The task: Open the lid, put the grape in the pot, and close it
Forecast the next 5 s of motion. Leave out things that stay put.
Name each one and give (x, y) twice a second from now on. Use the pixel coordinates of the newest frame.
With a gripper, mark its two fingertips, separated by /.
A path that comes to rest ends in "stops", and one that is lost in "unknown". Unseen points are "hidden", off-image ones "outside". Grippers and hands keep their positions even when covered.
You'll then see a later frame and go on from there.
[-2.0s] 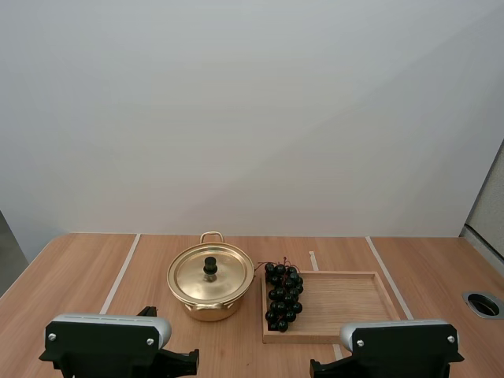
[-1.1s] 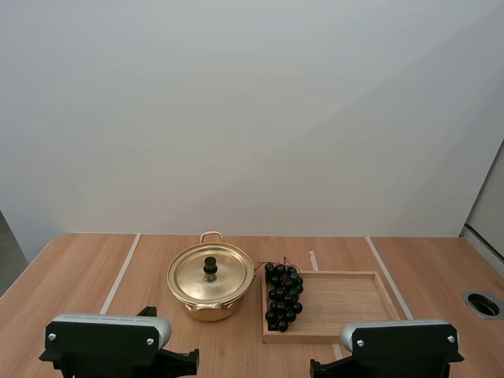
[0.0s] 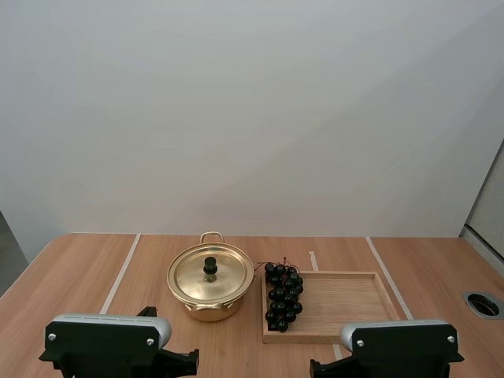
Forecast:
gold pot lid with black knob: (210, 273) (210, 273) (210, 273) (210, 273) (210, 273) (210, 273) (210, 273) (210, 273) (210, 273) (210, 219) (189, 124)
robot's left gripper: (151, 317)/(151, 317) (131, 253)/(131, 253) (113, 232)/(113, 232) (130, 243)/(153, 245) (135, 239)/(180, 256) (181, 233)/(212, 251) (201, 246)/(227, 264) (201, 255)/(226, 274) (208, 263)/(218, 270) (208, 225)/(219, 232) (189, 127)/(203, 137)
robot's right gripper: (356, 334)/(356, 334) (367, 295)/(367, 295) (377, 258)/(377, 258) (337, 266)/(376, 268) (335, 250)/(385, 253) (332, 263)/(382, 266) (332, 264)/(382, 266) (332, 264)/(382, 266) (332, 264)/(382, 266) (330, 264)/(379, 264) (292, 277)/(334, 267)

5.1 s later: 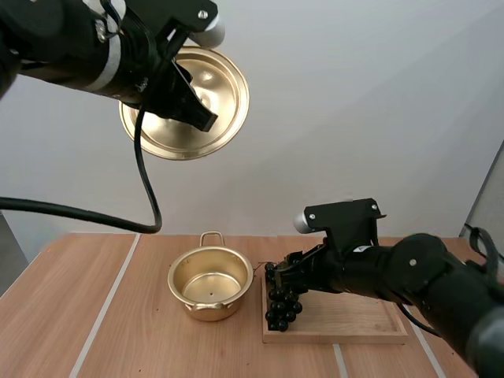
gold pot lid with black knob: (184, 103) (173, 90) (168, 85) (168, 85) (168, 85) (168, 87) (158, 62) (144, 31) (131, 0) (131, 0) (135, 10)
bunch of dark grapes: (283, 297) (283, 297) (283, 297) (283, 296) (284, 281) (286, 256) (264, 258) (237, 266) (210, 274) (207, 278) (206, 280)
robot's left gripper: (182, 104)/(198, 115) (158, 66)/(177, 81) (158, 67)/(177, 82) (158, 67)/(177, 82) (158, 68)/(177, 83) (159, 70)/(177, 85) (155, 57)/(174, 72) outside outside outside outside
robot's right gripper: (284, 270)/(324, 263) (266, 280)/(300, 274) (272, 292)/(305, 287) (275, 301)/(304, 297) (279, 294)/(301, 290) (284, 253)/(302, 250) (237, 238)/(256, 231) (209, 254)/(226, 247) (210, 275)/(225, 267) (202, 276)/(231, 262) (195, 246)/(225, 231)

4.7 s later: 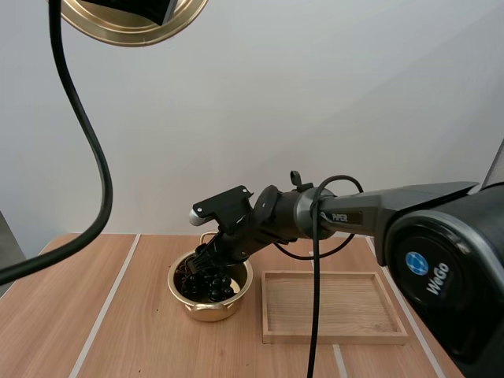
gold pot lid with black knob: (131, 0) (138, 17) (162, 98) (186, 174) (207, 225) (207, 259) (208, 269) (209, 272) stops
robot's left gripper: outside outside/(139, 4) (133, 55)/(154, 73) (189, 163)/(201, 174) (206, 214)/(215, 223) (208, 247)/(215, 256) (207, 259)/(214, 268) (211, 259)/(218, 268) (203, 231)/(223, 257) (181, 185)/(212, 220) (170, 201)/(175, 206)
robot's right gripper: (200, 267)/(229, 253) (214, 234)/(225, 228) (274, 222)/(274, 222) (325, 240)/(325, 240) (345, 284)/(346, 284) stops

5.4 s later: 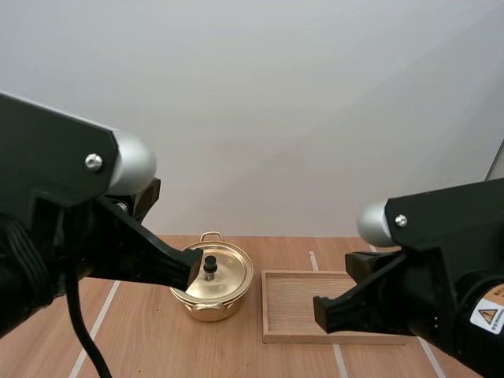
robot's left gripper: (150, 190)/(150, 190) (113, 203)/(113, 203) (112, 215)/(112, 215) (125, 241)/(125, 241) (136, 270)/(136, 270) (142, 295)/(142, 295) (147, 316)/(147, 316) (147, 315)/(147, 315) (145, 307)/(145, 307) stops
robot's right gripper: (351, 263)/(351, 263) (372, 226)/(372, 226) (387, 236)/(387, 236) (358, 260)/(358, 260) (353, 292)/(353, 292) (349, 325)/(349, 325) (352, 334)/(352, 334) (352, 334)/(352, 334) (353, 328)/(354, 328) stops

